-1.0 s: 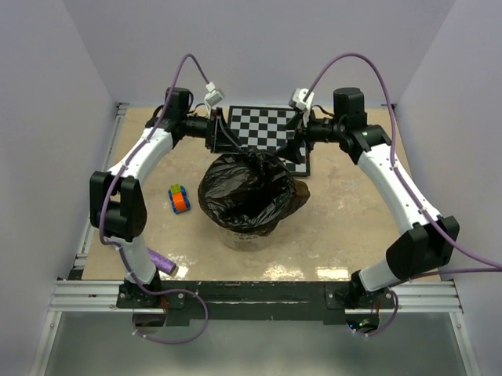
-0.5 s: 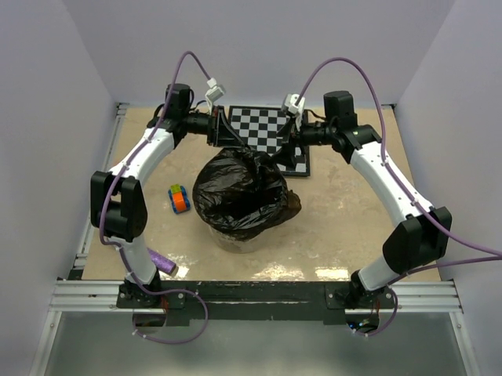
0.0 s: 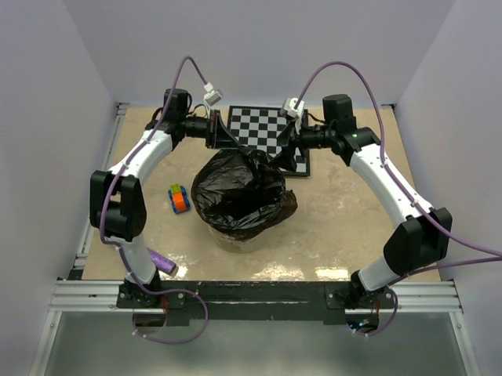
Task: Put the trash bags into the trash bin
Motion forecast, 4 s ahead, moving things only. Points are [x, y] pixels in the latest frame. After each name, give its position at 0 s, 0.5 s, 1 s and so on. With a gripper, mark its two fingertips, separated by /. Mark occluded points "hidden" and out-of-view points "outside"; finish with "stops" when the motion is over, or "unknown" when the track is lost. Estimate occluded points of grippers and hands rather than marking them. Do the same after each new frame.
black trash bag: [242, 193] [241, 198] [241, 202] [241, 204] [243, 204] [249, 204] [256, 209] stops
beige round trash bin: [239, 211] [240, 213] [240, 216] [240, 217] [242, 217] [247, 217] [253, 220] stops
robot's left gripper: [241, 146]/[241, 146] [232, 174]/[232, 174] [187, 154]/[193, 161] [179, 198]/[184, 222] [196, 213]/[198, 238] [206, 221]/[207, 235] [211, 225]/[211, 225] [206, 219]/[206, 219] [186, 211]/[187, 239]
robot's right gripper: [270, 163]/[277, 139] [272, 162]/[280, 137] [251, 177]/[251, 149] [233, 206]/[232, 203] [233, 226]/[230, 219] [228, 232]/[224, 221] [227, 235]/[224, 218] [231, 228]/[228, 202] [242, 190]/[255, 156]

